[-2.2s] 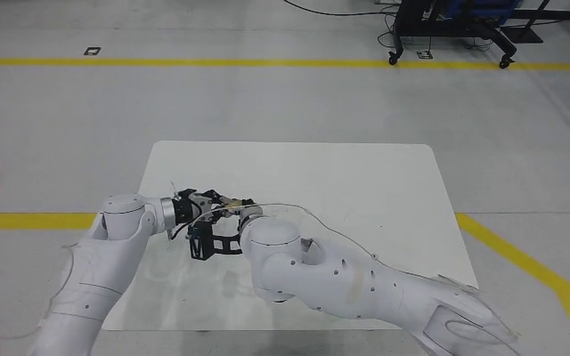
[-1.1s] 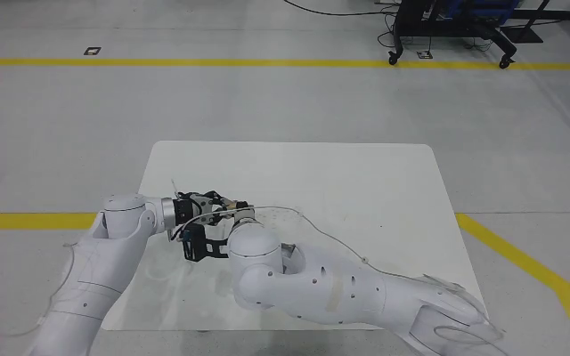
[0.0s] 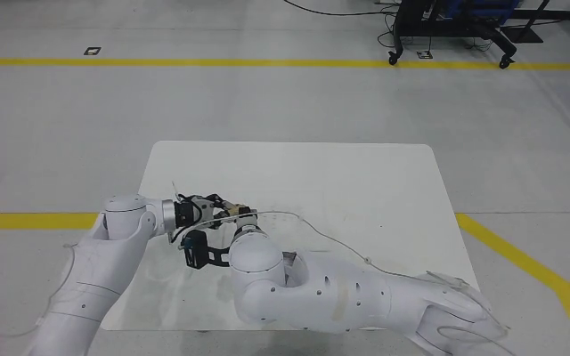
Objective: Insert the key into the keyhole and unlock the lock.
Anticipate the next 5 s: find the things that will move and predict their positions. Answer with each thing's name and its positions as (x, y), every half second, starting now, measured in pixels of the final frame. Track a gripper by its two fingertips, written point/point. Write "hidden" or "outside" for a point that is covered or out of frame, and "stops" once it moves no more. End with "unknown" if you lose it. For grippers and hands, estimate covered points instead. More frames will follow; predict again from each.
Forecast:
robot's right gripper: (244, 216)/(244, 215) (243, 217)/(243, 216) (243, 215)/(243, 215) (243, 217)/(243, 217) (241, 223)/(240, 212) (228, 252)/(229, 195) (218, 271)/(220, 225) (211, 264)/(211, 263) (230, 230)/(230, 230) (234, 223)/(235, 223) (238, 216)/(239, 216)

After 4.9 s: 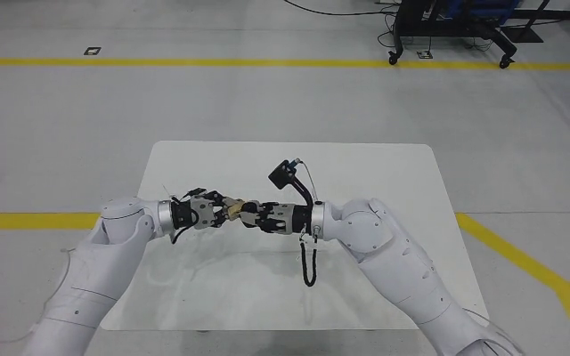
brass padlock: (234, 210) (225, 190) (224, 185) (225, 185) (225, 185) (225, 184) (225, 184) (224, 182) (223, 182) (218, 183) (228, 193)
small key: (240, 214) (230, 194) (230, 190) (231, 191) (232, 191) (232, 190) (232, 189) hidden (232, 186) (228, 185) (237, 198)
robot's left gripper: (245, 203)/(245, 203) (233, 182)/(233, 182) (230, 177)/(230, 177) (227, 173)/(227, 173) (230, 176)/(230, 176) (231, 176)/(231, 176) (232, 177)/(232, 176) (233, 177)/(233, 177) (225, 168)/(225, 168) (220, 165)/(220, 165) (229, 173)/(229, 173)
robot's right gripper: (238, 216)/(239, 216) (229, 228)/(241, 208) (224, 245)/(253, 198) (236, 233)/(256, 177) (230, 214)/(240, 183) (232, 202)/(237, 185) (230, 193)/(231, 192) (230, 190)/(231, 189) (230, 189)/(231, 189) (225, 189)/(226, 189) (256, 184)/(288, 156)

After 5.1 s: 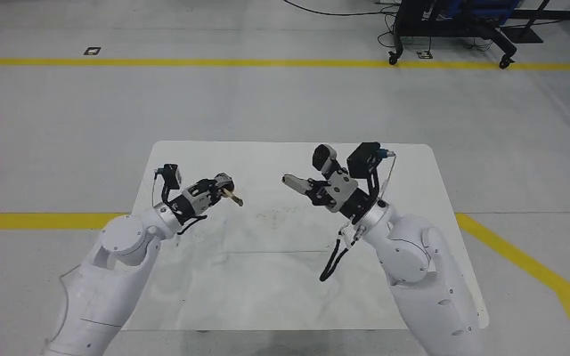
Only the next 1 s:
brass padlock: (230, 195) (256, 226) (254, 222)
small key: (239, 201) (265, 223) (262, 221)
robot's left gripper: (232, 177)/(232, 176) (252, 216)/(252, 216) (241, 218)/(258, 199)
robot's right gripper: (283, 180)/(319, 151) (335, 174)/(375, 152) (335, 174)/(375, 152)

